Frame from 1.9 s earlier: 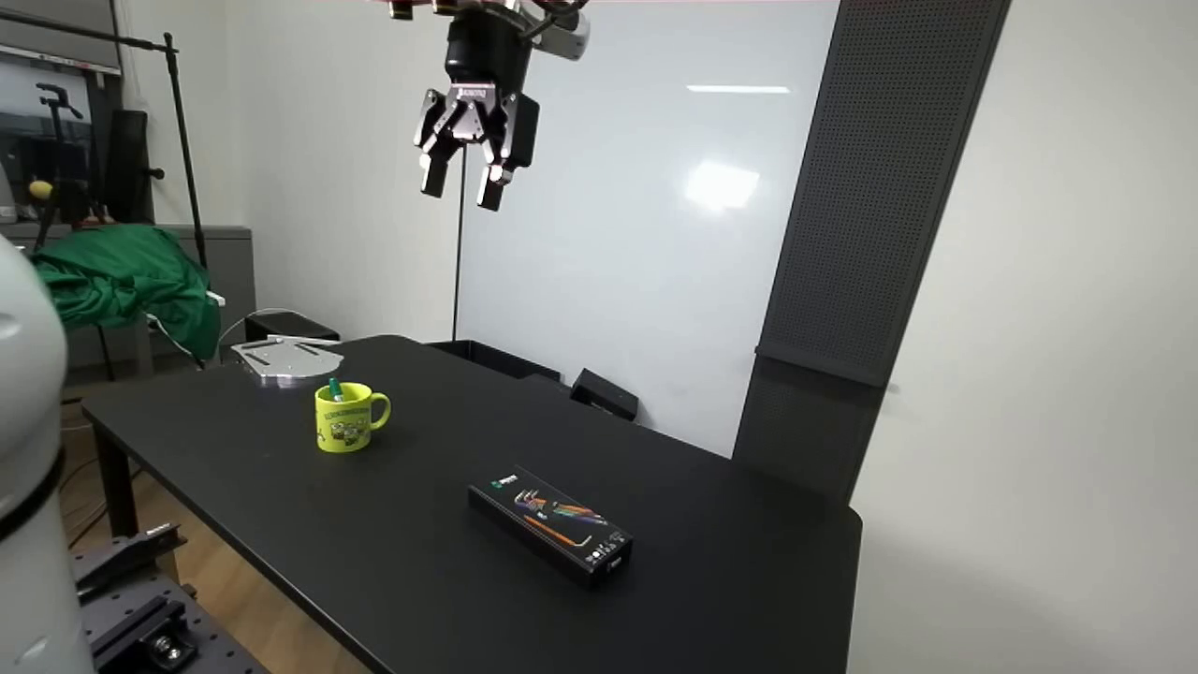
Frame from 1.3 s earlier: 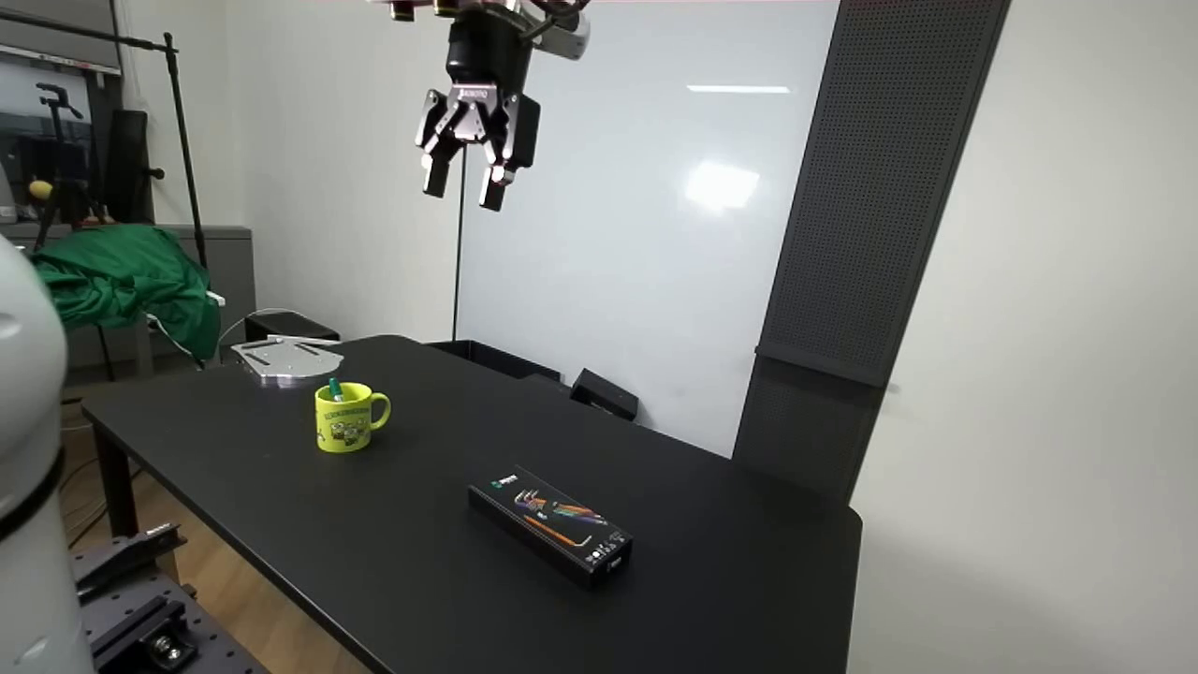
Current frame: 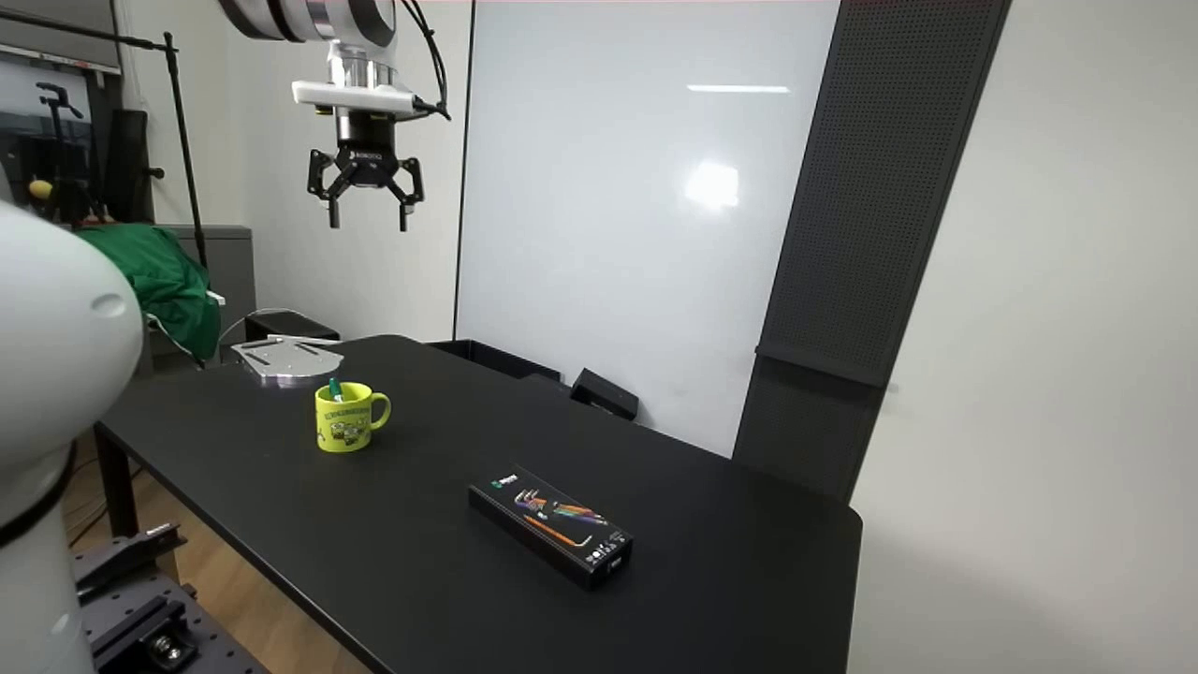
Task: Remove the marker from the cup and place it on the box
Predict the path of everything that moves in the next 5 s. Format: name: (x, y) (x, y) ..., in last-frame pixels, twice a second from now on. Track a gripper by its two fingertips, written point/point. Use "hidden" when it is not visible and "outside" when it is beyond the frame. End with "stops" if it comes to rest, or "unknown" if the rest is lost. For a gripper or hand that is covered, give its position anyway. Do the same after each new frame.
gripper: (401, 232)/(338, 229) (400, 234)/(338, 231) (407, 240)/(346, 241) (419, 254)/(365, 265) (383, 285)/(332, 296) (361, 310)/(311, 320) (362, 310)/(311, 320) (352, 340)/(303, 352) (347, 361)/(299, 372) (349, 364)/(299, 374) (350, 371)/(299, 379)

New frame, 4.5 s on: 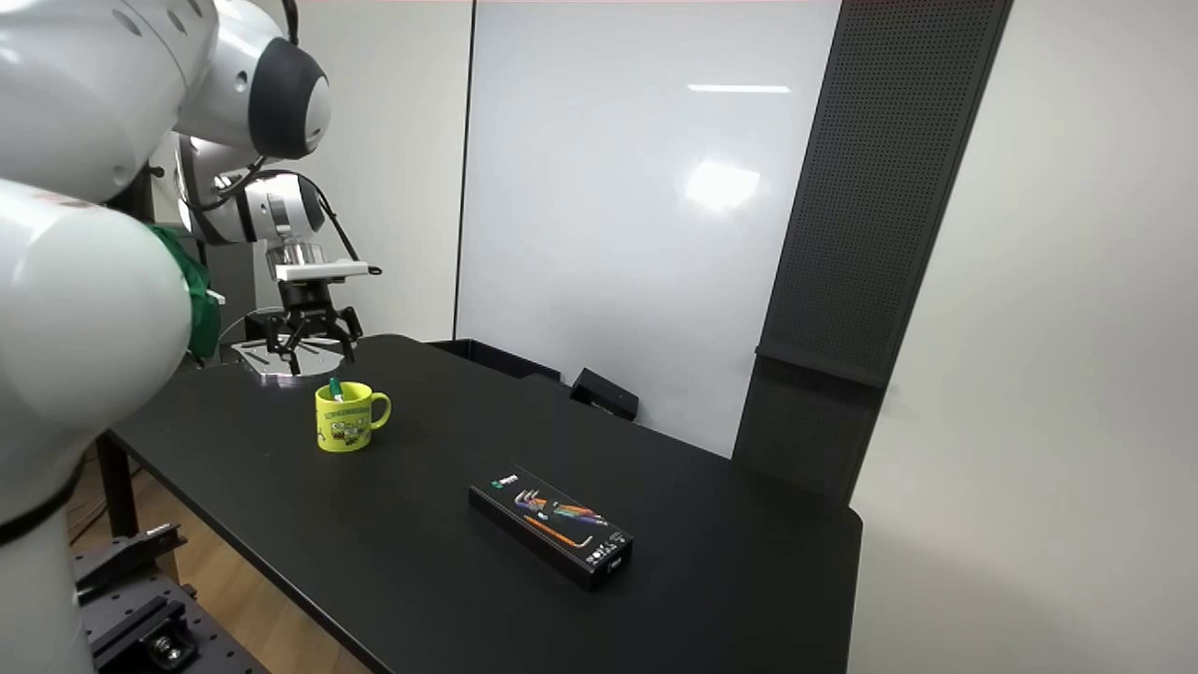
green and white marker: (343, 410) (343, 410) (343, 410) (342, 409) (337, 406) (346, 390) (351, 362) (376, 358) (416, 367) (460, 383) (501, 401)
gripper: (349, 364)/(299, 374) (350, 370)/(299, 379) (349, 374)/(298, 382) (338, 381)/(312, 385) (330, 379)/(321, 380) (337, 361)/(327, 363) (343, 330)/(334, 331) (358, 326)/(348, 327) (407, 341)/(398, 343) (448, 358)/(439, 360) (492, 372)/(483, 374)

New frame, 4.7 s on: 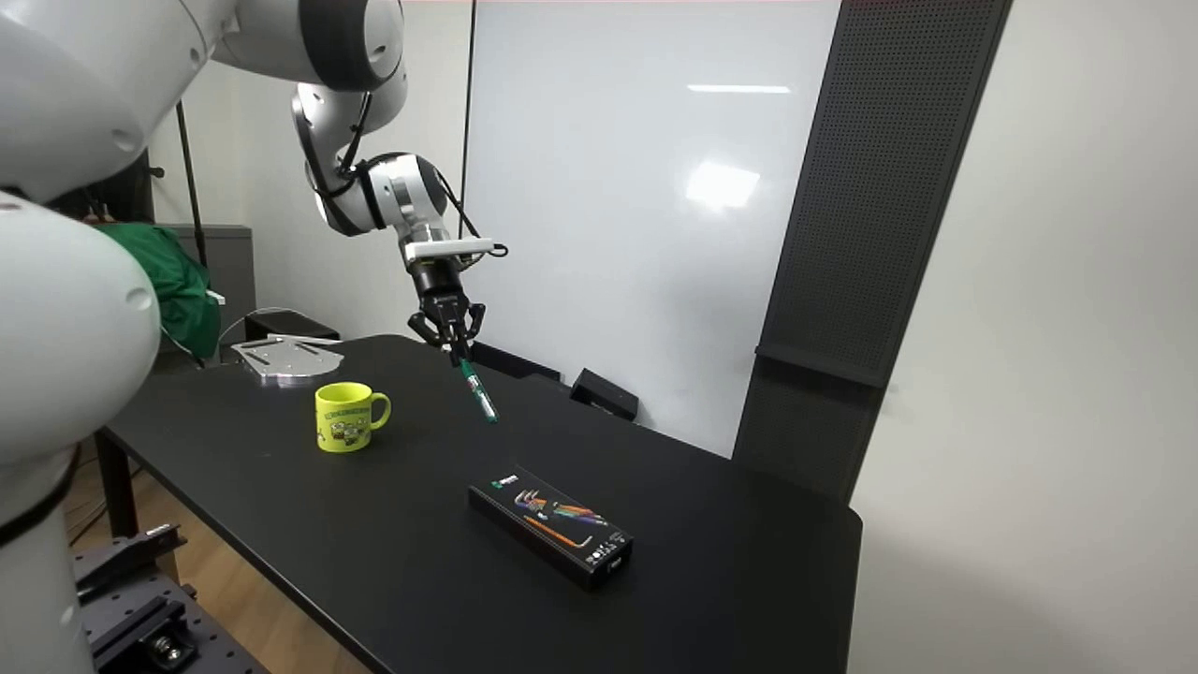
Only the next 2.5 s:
green and white marker: (479, 389) (519, 410) (530, 433) (538, 455) (528, 484) (522, 492)
gripper: (467, 363)/(458, 365) (509, 382)/(500, 385) (528, 404)/(519, 407) (529, 421)/(520, 424) (533, 434)/(511, 439) (534, 414)/(486, 426)

